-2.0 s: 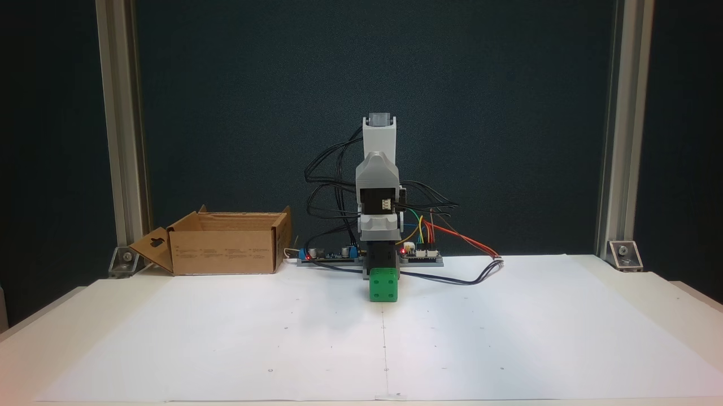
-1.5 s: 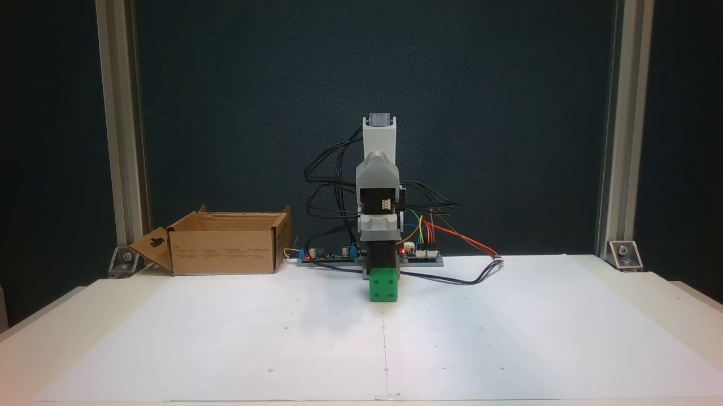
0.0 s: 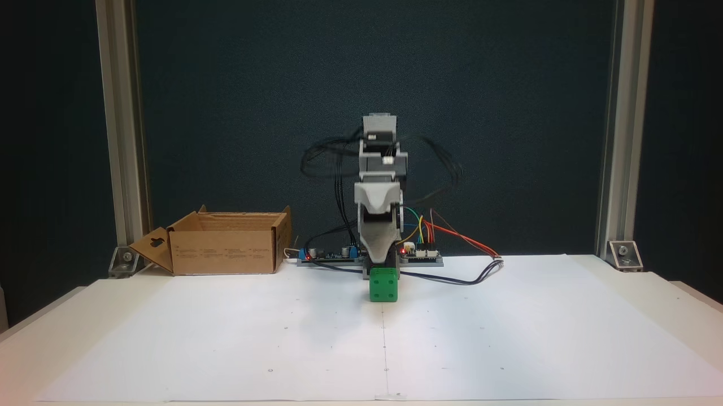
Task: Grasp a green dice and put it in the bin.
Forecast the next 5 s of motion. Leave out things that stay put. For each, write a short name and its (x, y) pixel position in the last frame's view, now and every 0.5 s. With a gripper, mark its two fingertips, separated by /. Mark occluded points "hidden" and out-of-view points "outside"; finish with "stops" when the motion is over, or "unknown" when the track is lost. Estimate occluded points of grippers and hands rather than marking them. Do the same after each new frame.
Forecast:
grey robot gripper: (377, 210)/(378, 261) (376, 226)/(377, 241) (378, 225)/(378, 229) (379, 222)/(380, 226) (383, 223)/(383, 226) (382, 240)/(382, 240) (383, 253)/(382, 250) (382, 259)/(382, 255) (382, 271)/(382, 264) (383, 283)/(382, 273) (381, 292)/(381, 279)

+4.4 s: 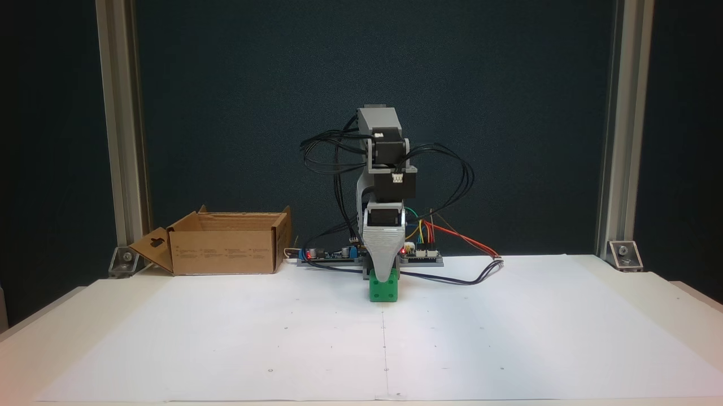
green dice: (383, 285) (383, 285) (383, 285) (383, 285) (383, 285) (383, 285) (384, 284) (386, 256) (369, 203) (317, 190) (261, 202)
grey robot gripper: (383, 281)/(382, 272) (382, 290)/(381, 278) (380, 298)/(381, 283) (378, 302)/(379, 284) (378, 303)/(379, 286) (379, 303)/(380, 287) (382, 303)/(381, 287) (385, 272)/(385, 260) (364, 215)/(371, 210) (303, 199)/(323, 198) (241, 206)/(272, 209)

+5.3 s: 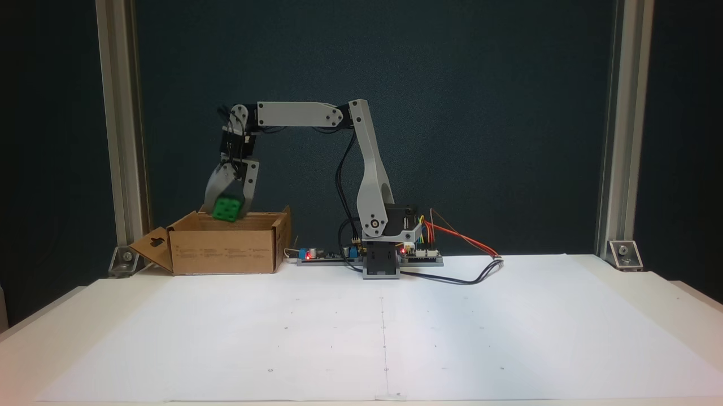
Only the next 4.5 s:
green dice: (227, 209) (238, 223) hidden hidden hidden hidden hidden hidden hidden hidden
grey robot gripper: (203, 211)/(242, 217) (219, 226)/(253, 227) (203, 166)/(246, 186) (287, 156)/(312, 190) (376, 144)/(378, 197) (386, 151)/(387, 226) (384, 199)/(384, 266) (378, 182)/(380, 249) (375, 185)/(376, 250) (375, 177)/(376, 245)

